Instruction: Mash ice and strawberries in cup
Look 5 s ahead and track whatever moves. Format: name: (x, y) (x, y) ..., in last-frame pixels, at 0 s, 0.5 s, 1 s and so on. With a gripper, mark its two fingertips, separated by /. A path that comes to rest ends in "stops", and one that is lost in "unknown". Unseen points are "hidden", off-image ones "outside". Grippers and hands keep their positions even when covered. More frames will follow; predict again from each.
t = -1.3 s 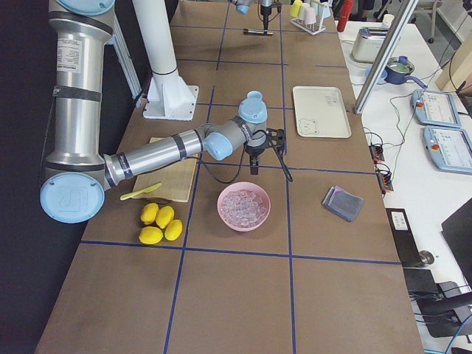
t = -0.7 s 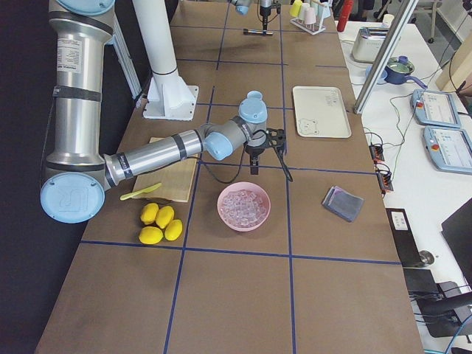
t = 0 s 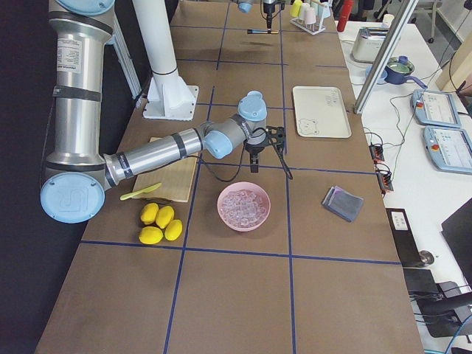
metal muddler with black tip: (263, 32) (262, 41) (262, 50) (261, 59) (260, 66) (260, 72) (259, 77) (259, 81) stops
robot's left gripper: (270, 32)/(269, 34) (274, 34)/(273, 35) (270, 48)/(267, 48) (269, 58)/(265, 58) (267, 62)/(263, 63) (266, 67)/(261, 68) (266, 72)/(261, 73) (265, 76)/(261, 77) stops

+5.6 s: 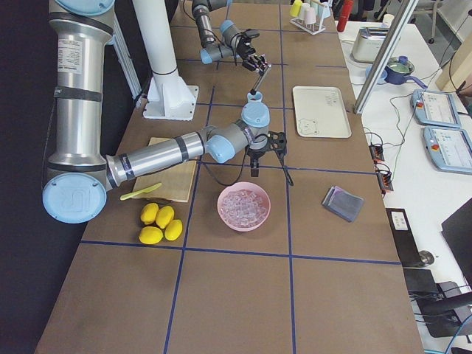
metal muddler with black tip: (261, 80) (267, 69) (273, 59) (279, 49) (270, 37) (262, 28) (261, 29) (260, 30) stops
robot's left gripper: (267, 73)/(263, 75) (275, 55)/(271, 57) (281, 54)/(278, 56) (286, 46)/(284, 49) (280, 30)/(278, 32) (267, 29)/(267, 31) stops

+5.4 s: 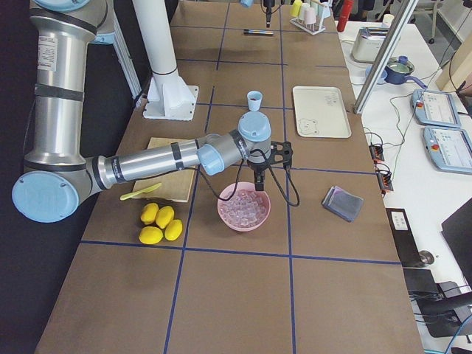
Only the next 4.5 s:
robot's left gripper: (268, 22)/(267, 28) (272, 12)/(270, 16) (273, 4)/(272, 7) outside outside outside stops
robot's right gripper: (261, 164)/(261, 186) (262, 186)/(264, 211) (257, 202)/(261, 227) (262, 210)/(267, 235) (258, 214)/(263, 240) (255, 214)/(259, 240) (260, 211)/(265, 236) (262, 213)/(267, 238) stops

